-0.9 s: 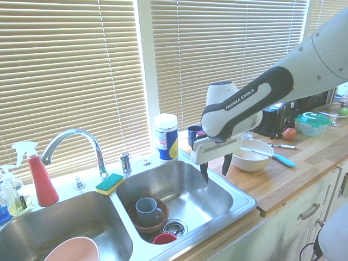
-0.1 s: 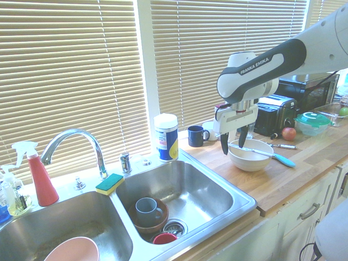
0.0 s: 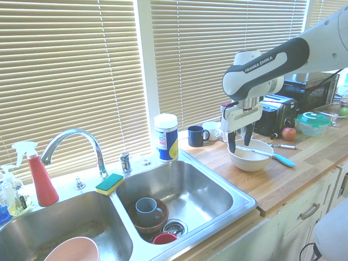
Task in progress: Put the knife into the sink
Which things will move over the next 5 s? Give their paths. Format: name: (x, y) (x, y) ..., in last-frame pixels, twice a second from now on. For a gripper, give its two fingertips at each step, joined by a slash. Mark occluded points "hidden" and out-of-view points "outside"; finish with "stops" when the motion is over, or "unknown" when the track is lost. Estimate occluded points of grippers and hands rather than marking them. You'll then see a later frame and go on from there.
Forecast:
silver table knife: (251, 150) (251, 150) (251, 150) (251, 150) (251, 150) (250, 149) (246, 141) (221, 141) (185, 164) (181, 194) (184, 210)
Franka gripper: (233, 153)/(246, 145) (254, 153)/(265, 145) (254, 160)/(265, 152) (254, 160)/(264, 152) (256, 160)/(263, 155) (257, 158)/(261, 156) (253, 151)/(257, 149) (227, 152)/(231, 150) (189, 179)/(195, 177) (184, 209)/(189, 206) (188, 225)/(192, 222)

